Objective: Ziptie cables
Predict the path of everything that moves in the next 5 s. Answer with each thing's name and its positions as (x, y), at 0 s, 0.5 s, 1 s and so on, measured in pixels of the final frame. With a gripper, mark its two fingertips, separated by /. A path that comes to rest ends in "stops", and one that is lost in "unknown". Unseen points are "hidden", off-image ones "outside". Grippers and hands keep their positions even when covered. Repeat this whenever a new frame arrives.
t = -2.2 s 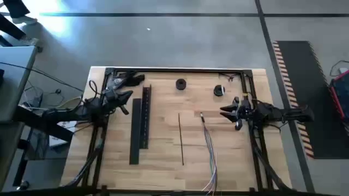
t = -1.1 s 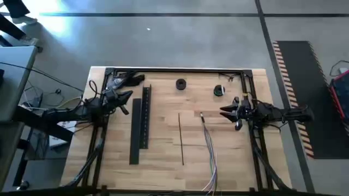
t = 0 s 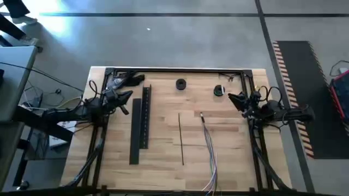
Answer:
multicolored cable bundle: (211, 156) (211, 156) (211, 156) (211, 156) (203, 141) (195, 126) (187, 119) (178, 122) stops
left gripper: (133, 90)/(133, 91) (131, 89)/(132, 90) (131, 89)/(132, 90) (135, 95)/(135, 96) (135, 97)/(135, 99) (136, 99)/(136, 101) (142, 105)/(142, 104) (157, 117)/(158, 108) (169, 126)/(171, 113) (171, 134)/(177, 123) (168, 138)/(177, 131)
right gripper: (228, 96)/(228, 93) (207, 109)/(208, 106) (200, 117)/(202, 113) (201, 118)/(203, 117) (194, 108)/(196, 106) (187, 98)/(188, 96) (180, 94)/(180, 92) (171, 102)/(172, 99) (166, 107)/(167, 104) (169, 106)/(170, 104) (180, 104)/(181, 102)

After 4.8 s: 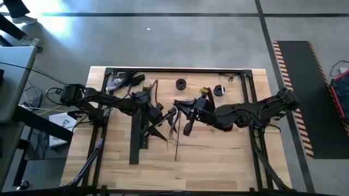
multicolored cable bundle: (174, 124) (179, 121) (182, 122) (183, 128) (188, 134) (190, 135) (193, 138) (195, 140) stops
black zip tie: (178, 135) (178, 135) (178, 135) (178, 135) (178, 135) (180, 136) (182, 138) (186, 142) stops
left gripper: (167, 141)/(178, 133) (169, 133)/(175, 129) (170, 127)/(172, 126) (167, 126)/(169, 125) (166, 127)/(168, 127) (160, 122)/(162, 120) (166, 125)/(169, 122) (169, 127)/(177, 126) (166, 126)/(174, 125) (165, 124)/(173, 123) (163, 129)/(171, 129)
right gripper: (173, 104)/(174, 101) (190, 105)/(191, 102) (199, 111)/(201, 109) (198, 125)/(200, 123) (204, 136)/(206, 134) (207, 140)/(209, 138) (209, 142)/(211, 140) stops

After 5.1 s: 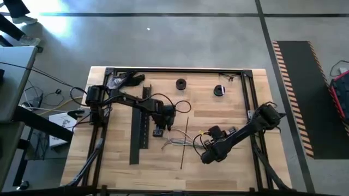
left gripper: (163, 131)/(170, 131) (163, 140)/(166, 140) (169, 141)/(171, 140) (176, 137)/(178, 135) (179, 134)/(182, 130) (183, 132)/(186, 127) (186, 131)/(189, 128) (186, 130)/(188, 128) (179, 131)/(180, 128) (170, 135)/(170, 133) (167, 138)/(167, 136)
right gripper: (209, 143)/(211, 141) (211, 143)/(213, 141) (211, 143)/(213, 141) (213, 144)/(216, 137) (211, 144)/(216, 136) (202, 145)/(206, 138) (198, 144)/(202, 137) (196, 143)/(199, 136) (189, 136)/(192, 128) (185, 127)/(189, 120) (185, 128)/(188, 123)

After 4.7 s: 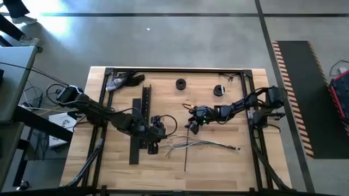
black zip tie: (187, 145) (188, 145) (189, 145) (191, 149) (192, 149) (192, 146) (192, 146) (192, 144) (191, 142) (192, 142) (194, 142)
left gripper: (167, 138)/(167, 136) (167, 138)/(167, 136) (167, 138)/(167, 136) (172, 141)/(172, 138) (185, 139)/(185, 135) (196, 135)/(196, 130) (200, 133)/(200, 130) (200, 129)/(200, 128) stops
right gripper: (184, 126)/(189, 120) (185, 128)/(188, 125) (183, 127)/(184, 125) (186, 130)/(187, 128) (195, 131)/(195, 129) (199, 129)/(199, 128) (199, 129)/(200, 128) (202, 128)/(203, 126) (197, 140)/(199, 135) (194, 150)/(197, 144) (197, 152)/(200, 147)

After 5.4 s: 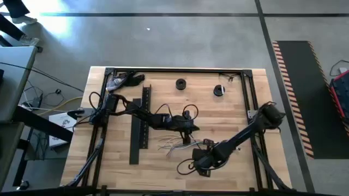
left gripper: (200, 130)/(200, 128) (194, 129)/(194, 126) (188, 127)/(188, 122) (170, 122)/(170, 118) (172, 128)/(171, 125) (177, 129)/(177, 127) (184, 123)/(185, 120) (189, 125)/(190, 123) (183, 135)/(184, 133) (183, 136)/(184, 134) (187, 140)/(188, 137)
right gripper: (200, 153)/(203, 150) (201, 153)/(204, 150) (202, 154)/(206, 149) (195, 141)/(197, 134) (191, 132)/(194, 123) (198, 141)/(199, 132) (208, 153)/(210, 143) (204, 154)/(206, 147) (195, 154)/(199, 150) stops

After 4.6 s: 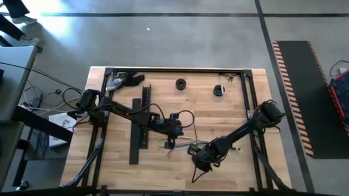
left gripper: (183, 136)/(184, 134) (188, 142)/(189, 138) (194, 148)/(194, 142) (199, 154)/(198, 145) (200, 153)/(200, 147) (201, 152)/(201, 149) stops
right gripper: (196, 156)/(198, 154) (197, 154)/(198, 152) (198, 152)/(198, 150) (198, 150)/(198, 148) (202, 146)/(202, 144) (205, 143)/(206, 140) (209, 139)/(210, 136) (205, 131)/(208, 120) (201, 122)/(206, 104) (197, 124)/(202, 102) (196, 132)/(198, 121)

